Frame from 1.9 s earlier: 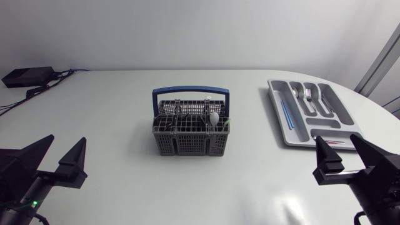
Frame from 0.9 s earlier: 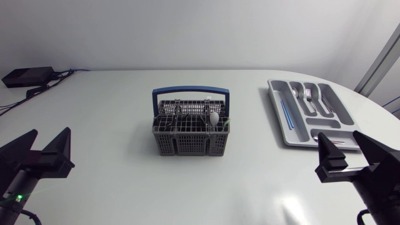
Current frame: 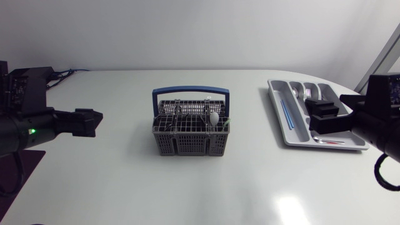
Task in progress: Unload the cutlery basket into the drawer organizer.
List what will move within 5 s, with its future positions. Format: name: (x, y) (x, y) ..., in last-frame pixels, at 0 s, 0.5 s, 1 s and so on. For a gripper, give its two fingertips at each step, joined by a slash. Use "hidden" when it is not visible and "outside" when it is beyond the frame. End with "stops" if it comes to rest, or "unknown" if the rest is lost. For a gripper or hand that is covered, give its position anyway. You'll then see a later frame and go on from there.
metal spoon with blue handle: (171, 131) (171, 131) (171, 131) (171, 131) (171, 131) (171, 131) (171, 130) (168, 124) (156, 105) (163, 102) (192, 124)
robot's left gripper: (73, 119)/(106, 121) (95, 113)/(125, 121) (121, 112)/(147, 124) (137, 114)/(160, 127) (148, 115)/(161, 124) (154, 119)/(158, 122) (158, 123)/(159, 123) (154, 110)/(154, 110) (143, 89)/(144, 89) (157, 85)/(157, 86) (187, 112)/(188, 112)
robot's right gripper: (303, 103)/(340, 99) (281, 107)/(313, 105) (265, 123)/(292, 114) (247, 133)/(271, 121) (237, 135)/(261, 122) (234, 137)/(257, 123) (234, 140)/(257, 126) (235, 139)/(258, 126) (233, 140)/(256, 125) (234, 137)/(256, 117) (213, 149)/(235, 124)

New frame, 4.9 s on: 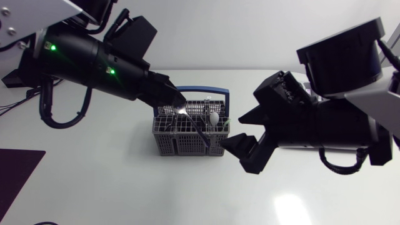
metal spoon with blue handle: (190, 121) (202, 134) (204, 133) (203, 133) (231, 131) (263, 133) (290, 138) (311, 139) (327, 131) (342, 128) (343, 136)
robot's left gripper: (183, 107)/(184, 107) (196, 123)/(197, 123) (200, 122)/(200, 122) (196, 115)/(196, 115) (165, 76)/(166, 76) (151, 103)/(172, 122) (155, 122)/(173, 147) (163, 127)/(177, 152) (153, 122)/(169, 145) (156, 117)/(172, 139) (158, 117)/(175, 136)
robot's right gripper: (218, 146)/(240, 122) (200, 144)/(219, 122) (199, 136)/(206, 127) (201, 132)/(201, 131) (223, 136)/(223, 136) (260, 138)/(260, 138) (286, 142)/(286, 142) (304, 145)/(304, 145) (322, 133)/(322, 133) (336, 131)/(336, 131) (339, 140)/(339, 140)

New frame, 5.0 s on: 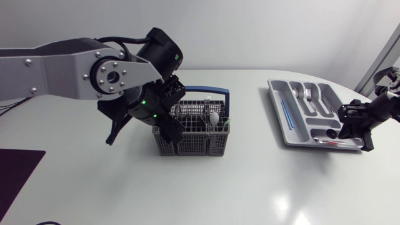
metal spoon with blue handle: (343, 136) (334, 141) (334, 141) (334, 141) (334, 141) (334, 141) (334, 141) (334, 141) (334, 141) hidden hidden
metal spoon with pink handle: hidden hidden hidden hidden hidden hidden (170, 121) (164, 109) (185, 122) (195, 128) (205, 133)
robot's left gripper: (158, 117)/(175, 136) (158, 117)/(173, 134) (160, 124)/(172, 138) (164, 125)/(171, 133) (166, 128)/(169, 131) (168, 126)/(169, 127) (160, 111)/(161, 112) (154, 98)/(155, 99) (172, 115)/(173, 115) (187, 131)/(188, 132) (192, 127)/(193, 127)
robot's right gripper: (339, 140)/(339, 140) (340, 140)/(340, 137) (338, 136)/(337, 124) (319, 130)/(320, 112) (295, 136)/(296, 116) (283, 144)/(284, 123) (273, 150)/(274, 129) (260, 148)/(263, 126) (234, 144)/(241, 122) (207, 148)/(214, 130) (201, 144)/(205, 133)

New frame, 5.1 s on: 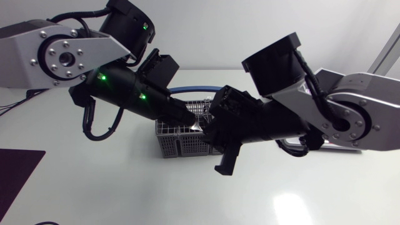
metal spoon with pink handle: (207, 134) (206, 134) (204, 136) (238, 137) (272, 137) (306, 137) (332, 136) (338, 138) (339, 140) (336, 140) (334, 140)
robot's left gripper: (192, 127)/(193, 127) (191, 130)/(191, 130) (191, 120)/(192, 120) (165, 89)/(165, 90) (165, 103)/(165, 103) (155, 114)/(183, 126) (161, 115)/(191, 125) (165, 122)/(196, 125) (162, 122)/(194, 122) (163, 126)/(194, 127) (158, 125)/(189, 124)
robot's right gripper: (200, 142)/(203, 133) (200, 137)/(200, 136) (200, 139)/(200, 139) (223, 139)/(223, 139) (267, 132)/(267, 132) (298, 140)/(298, 140) (326, 139)/(326, 139) (336, 142)/(336, 142) (336, 143)/(336, 141) (331, 138)/(332, 124) (299, 128)/(305, 107)

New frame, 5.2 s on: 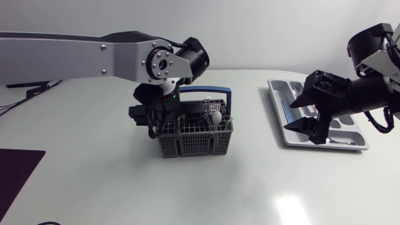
small silver spoon: hidden hidden hidden hidden hidden hidden hidden (182, 126) (179, 125) (177, 122) (175, 118)
robot's left gripper: (154, 127)/(185, 127) (155, 128)/(183, 128) (161, 125)/(180, 125) (170, 125)/(180, 125) (178, 122)/(180, 122) (177, 122)/(177, 122) (175, 120)/(175, 120) (172, 116)/(172, 116) (166, 114)/(166, 114) (166, 115)/(166, 115) (158, 105)/(158, 105)
robot's right gripper: (283, 130)/(290, 109) (258, 145)/(266, 123) (254, 153)/(262, 130) (255, 158)/(263, 135) (255, 160)/(263, 137) (251, 160)/(258, 137) (248, 161)/(256, 138) (247, 164)/(254, 141) (247, 167)/(255, 143) stops

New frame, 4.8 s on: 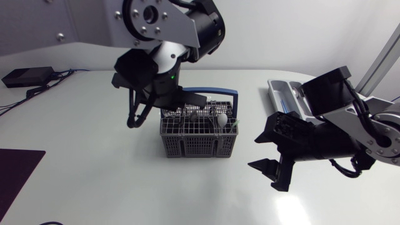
small silver spoon: (176, 121) (174, 115) (185, 118) (214, 138) (229, 154) (232, 155) (240, 157) (273, 154) (310, 144) (327, 140) (338, 138)
robot's left gripper: (161, 109)/(162, 109) (151, 97)/(152, 97) (164, 109)/(164, 110) (197, 131)/(197, 131) (211, 146)/(211, 146) (208, 144)/(213, 145) (190, 125)/(218, 126) (180, 113)/(215, 109) (188, 118)/(221, 109) (188, 121)/(220, 116) (190, 123)/(222, 120)
robot's right gripper: (248, 167)/(256, 143) (248, 167)/(255, 142) (247, 162)/(257, 134) (238, 163)/(247, 134) (224, 160)/(229, 141) (225, 157)/(225, 156) (233, 162)/(233, 162) (271, 154)/(271, 154) (306, 146)/(306, 146) (326, 141)/(326, 141) (335, 139)/(335, 139)

